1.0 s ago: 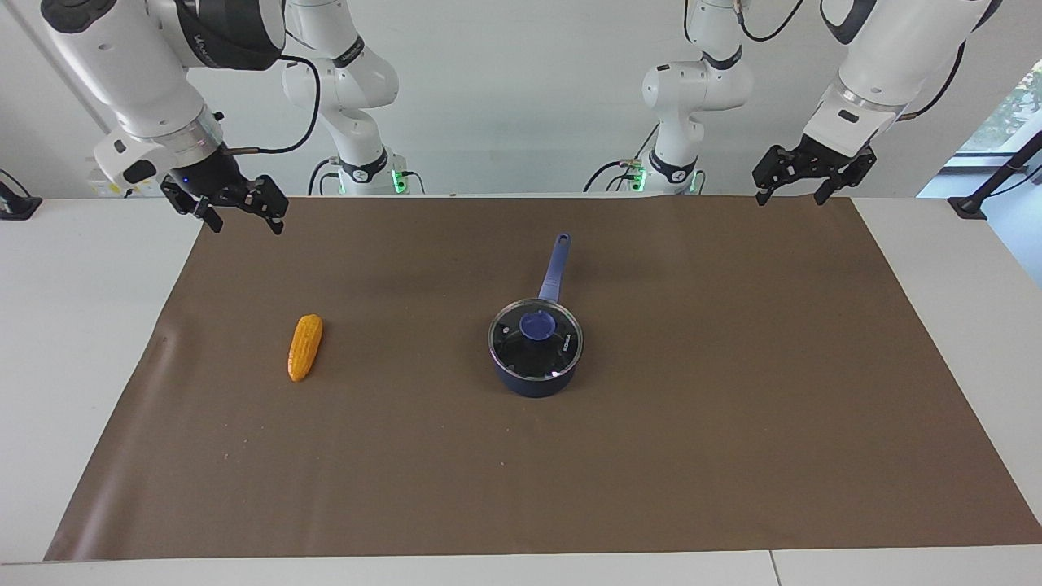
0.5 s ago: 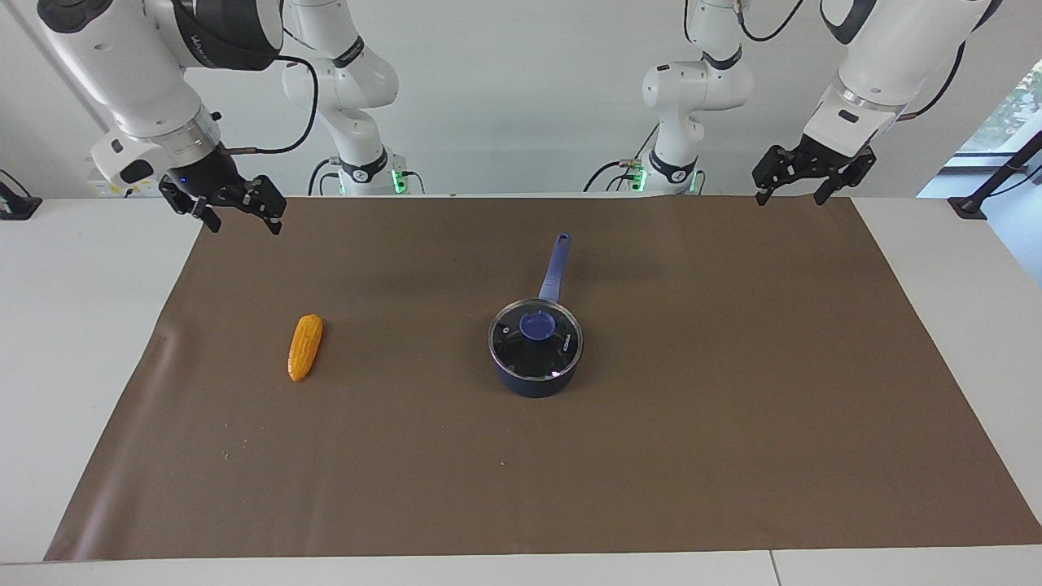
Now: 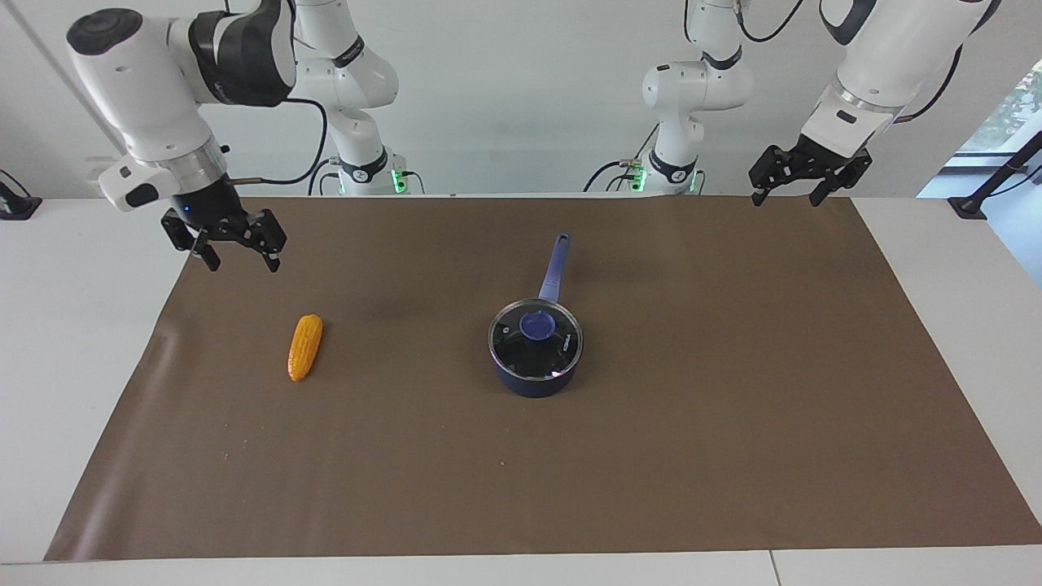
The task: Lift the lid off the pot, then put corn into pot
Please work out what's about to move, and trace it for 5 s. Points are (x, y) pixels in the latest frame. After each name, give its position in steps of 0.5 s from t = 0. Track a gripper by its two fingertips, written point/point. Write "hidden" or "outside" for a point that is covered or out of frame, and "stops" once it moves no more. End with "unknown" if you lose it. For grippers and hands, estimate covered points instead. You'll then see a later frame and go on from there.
glass lid with blue knob: (536, 337) (536, 337) (536, 337) (536, 337) (536, 337) (536, 337) (536, 337) (536, 337) (536, 337) (536, 337) (560, 323)
robot's left gripper: (760, 202)/(814, 201) (657, 242)/(709, 240) (550, 310)/(600, 304) (519, 337)/(566, 329) (518, 338)/(565, 331) (511, 333)/(558, 327) (509, 331)/(557, 326) (514, 329)/(556, 324) (520, 326)/(554, 322) (519, 326)/(552, 322) (525, 312)/(560, 308)
robot's right gripper: (218, 267)/(273, 268) (269, 332)/(313, 334) (283, 340)/(323, 340) (297, 344)/(316, 343) (290, 338)/(310, 337) (299, 340)/(320, 339) (299, 340)/(320, 340) (299, 340)/(320, 340) (302, 340)/(322, 339) (302, 340)/(322, 340) (312, 338)/(332, 338)

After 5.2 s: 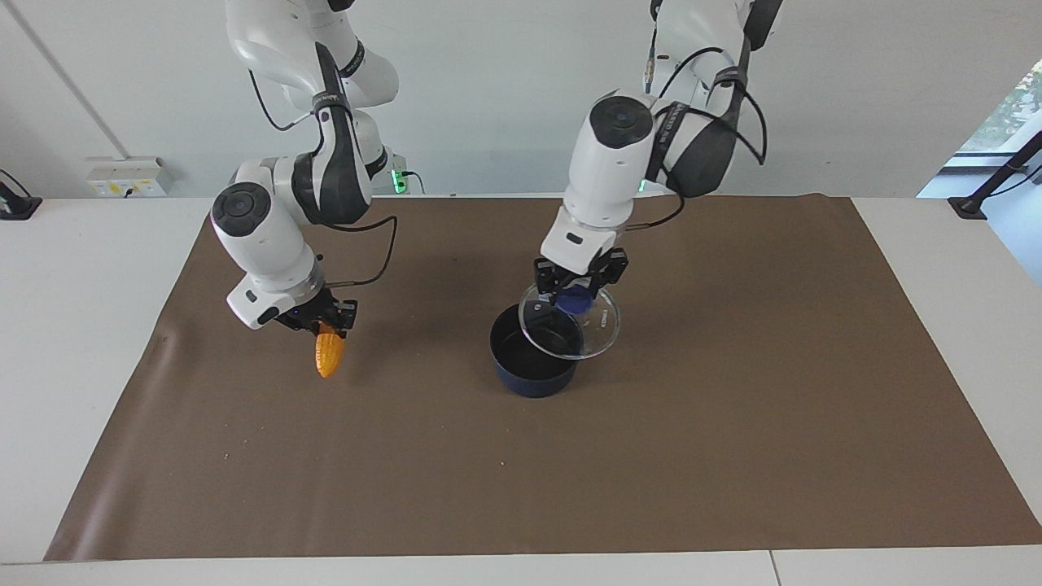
yellow corn cob: (331, 345) (423, 321) (544, 336) (537, 350) stops
glass lid with blue knob: (570, 317) (757, 319) (812, 340) (793, 343) stops
robot's left gripper: (552, 302)/(588, 297) (750, 302)/(787, 300) (806, 328)/(838, 328) (787, 331)/(816, 331) (783, 332)/(812, 332) (785, 332)/(828, 332) (788, 293)/(839, 292) (793, 224)/(846, 222) (780, 222)/(832, 219) stops
robot's right gripper: (321, 335)/(341, 335) (414, 307)/(436, 308) (534, 327)/(555, 327) (528, 343)/(547, 344) (505, 340)/(544, 343) (355, 300)/(412, 308) (221, 234)/(282, 238) (196, 238)/(256, 241) (195, 240)/(256, 239) (194, 240)/(255, 238) (186, 239)/(247, 238)

